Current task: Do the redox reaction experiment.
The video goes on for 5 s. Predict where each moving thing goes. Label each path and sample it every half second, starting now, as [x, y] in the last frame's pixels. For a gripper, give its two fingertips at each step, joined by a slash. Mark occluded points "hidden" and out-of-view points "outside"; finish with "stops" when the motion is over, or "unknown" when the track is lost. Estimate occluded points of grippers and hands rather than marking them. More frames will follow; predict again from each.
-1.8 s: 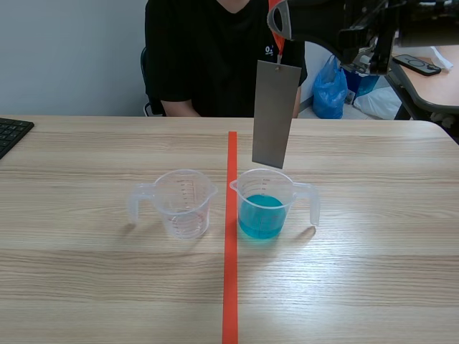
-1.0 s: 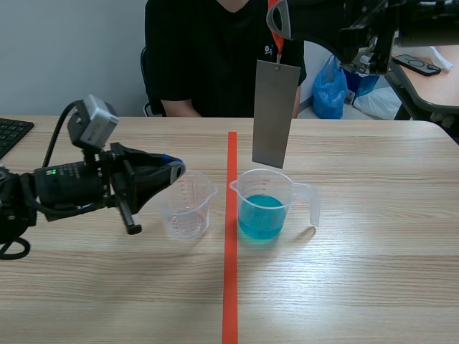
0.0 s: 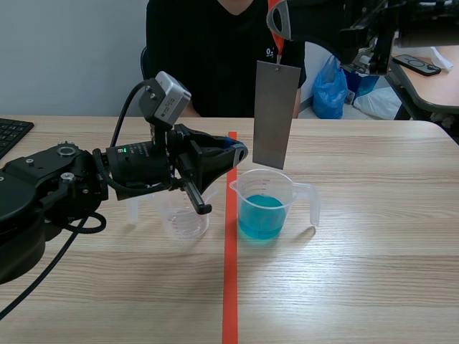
metal plate with red clip: [275, 103] [275, 103] [275, 103] [275, 103] [275, 103] [274, 101] [272, 99] [260, 100] [203, 115] [184, 121] [175, 125]
robot's left gripper: [240, 148]/[240, 148] [240, 148]/[240, 148] [240, 148]/[240, 148] [170, 159]/[170, 159] outside outside outside stops
robot's right gripper: [276, 19]/[277, 18] [276, 19]/[277, 18] [276, 19]/[277, 18] [276, 19]/[277, 18] [276, 19]/[277, 18] [276, 18]/[277, 18] [276, 18]/[277, 18] [257, 19]/[258, 18] [190, 36]/[192, 36] [135, 43]/[136, 42] [134, 34]/[136, 33]

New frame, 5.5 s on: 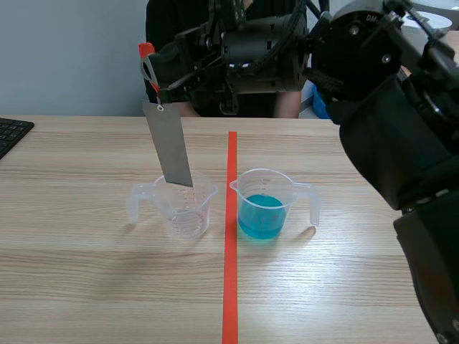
metal plate with red clip: [166, 130] [172, 165] [175, 181] [175, 180] [164, 190] [158, 197] stops
robot's right gripper: [147, 67]/[148, 66] [156, 115]/[157, 114] [155, 131]/[156, 130] [159, 132]/[163, 127] [115, 165]/[156, 120] [114, 180]/[161, 129] [211, 197]/[257, 138] [293, 229]/[343, 166] [325, 242]/[374, 179] [326, 248]/[374, 185] [326, 249]/[374, 186]

